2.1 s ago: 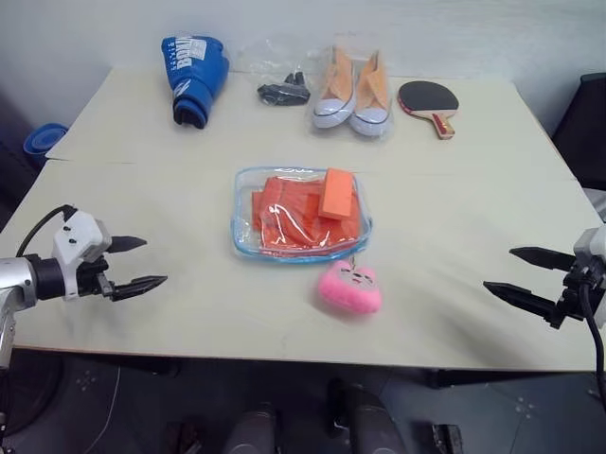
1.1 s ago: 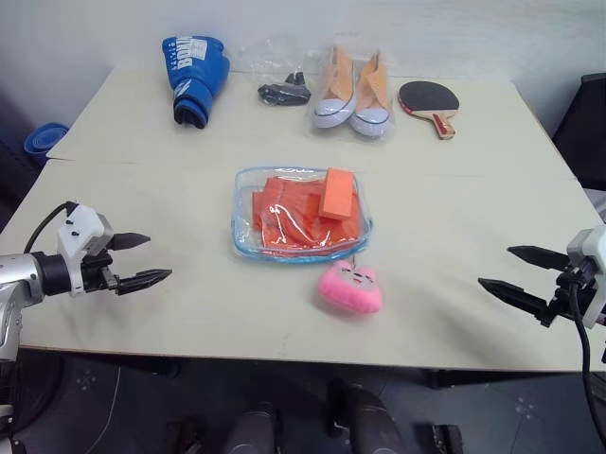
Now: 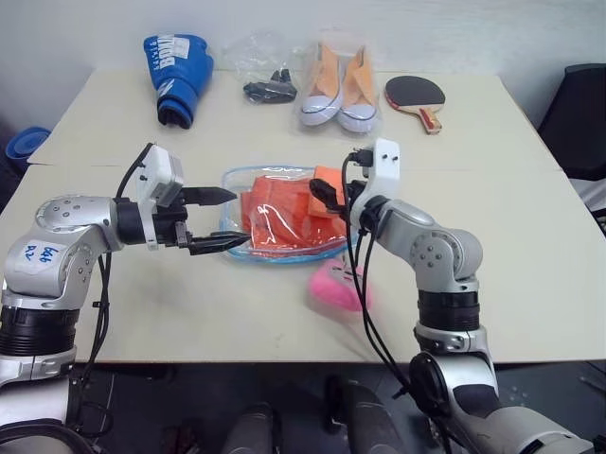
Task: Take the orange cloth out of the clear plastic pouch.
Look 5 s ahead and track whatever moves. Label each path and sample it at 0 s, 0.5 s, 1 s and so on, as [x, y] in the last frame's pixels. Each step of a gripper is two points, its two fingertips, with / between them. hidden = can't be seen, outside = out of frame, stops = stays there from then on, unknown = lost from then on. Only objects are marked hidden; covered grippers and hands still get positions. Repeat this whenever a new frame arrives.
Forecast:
orange foam block: [326, 193] [317, 191] [341, 183] [477, 189] [511, 244] [518, 256] [521, 257] [520, 257] [520, 256] [520, 254] hidden
clear plastic pouch with blue trim: [290, 214] [285, 214] [288, 214] [298, 214] [295, 215] [303, 214] [309, 213] [308, 213] [307, 221] [303, 227] [303, 231]
orange cloth: [295, 215] [290, 216] [293, 215] [304, 215] [301, 216] [308, 215] [314, 214] [312, 214] [312, 221] [310, 227] [311, 231]
pink plush keychain: [340, 286] [336, 288] [338, 288] [346, 287] [343, 286] [350, 288] [356, 288] [355, 288] [358, 297] [362, 307] [369, 312]
left gripper: [237, 196]/[251, 236] [240, 194]/[254, 235] [252, 190]/[265, 231] [299, 198]/[308, 244] [324, 219]/[327, 267] [270, 216]/[271, 260] [263, 226]/[262, 259] [268, 242]/[268, 248] [263, 244]/[261, 260] [254, 242]/[250, 270] [273, 235]/[265, 270]
right gripper: [315, 179]/[310, 187] [320, 187]/[294, 206] [348, 189]/[327, 204] [483, 192]/[455, 210] [519, 238]/[485, 254] [496, 214]/[461, 253] [435, 249]/[419, 302] [430, 258]/[417, 311] [430, 261]/[418, 316] [429, 261]/[418, 314] [420, 260]/[412, 314]

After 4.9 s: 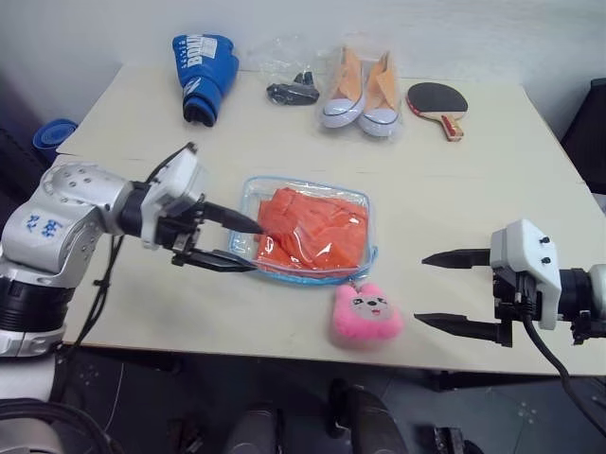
clear plastic pouch with blue trim: [303, 231] [302, 231] [302, 231] [300, 231] [295, 223] [293, 222] [297, 222] [311, 223] [324, 224] [338, 227] [346, 233]
orange cloth: [312, 231] [311, 231] [311, 231] [309, 231] [303, 224] [300, 223] [304, 223] [316, 224] [329, 227] [343, 229] [353, 235]
pink plush keychain: [367, 313] [374, 309] [381, 305] [385, 301] [341, 305] [345, 305] [342, 297] [332, 279] [295, 256] [233, 235] [207, 239]
left gripper: [265, 231]/[258, 268] [303, 254]/[297, 280] [340, 277]/[337, 293] [369, 296]/[367, 303] [319, 288]/[316, 296] [320, 290]/[318, 297] [316, 283]/[313, 291] [305, 267]/[303, 275] [268, 248]/[266, 256] [208, 230]/[208, 238] [179, 230]/[182, 240]
right gripper: [421, 261]/[413, 315] [416, 256]/[408, 309] [411, 252]/[403, 303] [407, 238]/[400, 288] [361, 228]/[358, 273] [340, 244]/[339, 269] [342, 255]/[343, 269] [364, 257]/[366, 265] [386, 259]/[389, 264] [408, 263]/[410, 268] [417, 264]/[419, 277]

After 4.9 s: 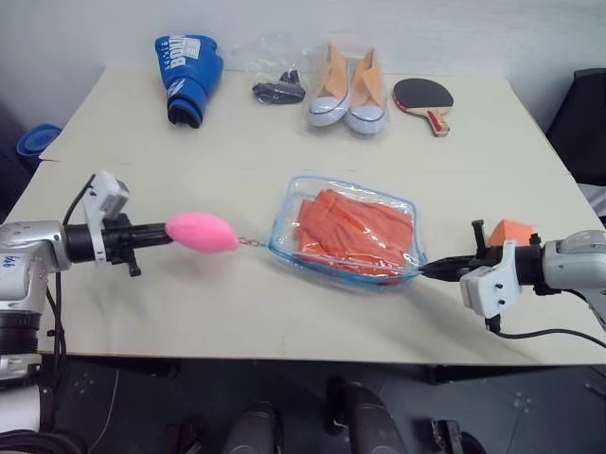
orange foam block: [510, 247] [513, 248] [517, 252] [524, 256] [526, 252] [525, 252] [521, 252] stops
clear plastic pouch with blue trim: [347, 233] [342, 233] [345, 233] [351, 233] [355, 234] [369, 240] [376, 236] [379, 234] [381, 232] [380, 229] [375, 218]
orange cloth: [354, 235] [349, 235] [352, 236] [358, 236] [360, 237] [370, 243] [376, 238] [379, 236] [376, 232] [376, 231] [374, 272]
pink plush keychain: [202, 233] [227, 263] [230, 264] [232, 261] [235, 261] [256, 262] [274, 262] [282, 262] [286, 262] [291, 262] [288, 255]
left gripper: [180, 229]/[180, 236] [174, 232]/[190, 255] [263, 195]/[263, 241] [303, 216]/[288, 258] [307, 233]/[298, 256] [320, 249]/[319, 254] [331, 239]/[331, 243] [338, 235]/[338, 238] [344, 232]/[344, 236] [344, 228]/[344, 231] [318, 207]/[319, 210]
right gripper: [418, 269]/[420, 273] [414, 246]/[412, 292] [408, 237]/[395, 291] [400, 254]/[384, 308] [399, 258]/[382, 312] [400, 252]/[380, 299] [394, 257]/[378, 284] [395, 255]/[381, 276] [389, 242]/[379, 258] [385, 251]/[382, 257] [391, 294]/[392, 298]

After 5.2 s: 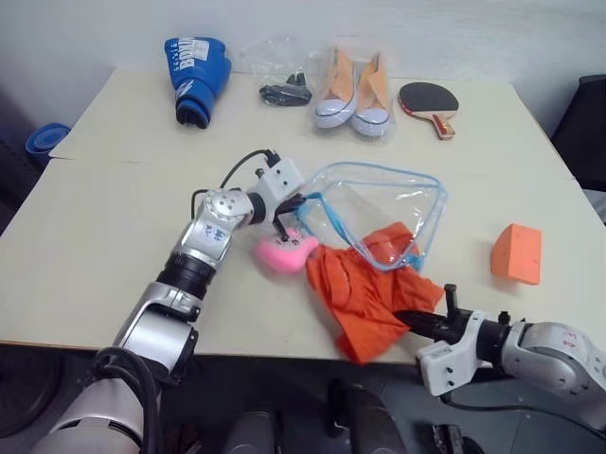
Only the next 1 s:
orange foam block: [516, 253] [534, 247] [556, 238]
clear plastic pouch with blue trim: [372, 214] [352, 215] [335, 222]
orange cloth: [373, 292] [418, 275] [472, 245]
pink plush keychain: [286, 252] [287, 258] [293, 275]
left gripper: [305, 197]/[307, 201] [291, 212]/[293, 217] [282, 238]/[283, 244]
right gripper: [395, 313]/[397, 318] [443, 294]/[443, 299] [492, 273]/[490, 278]

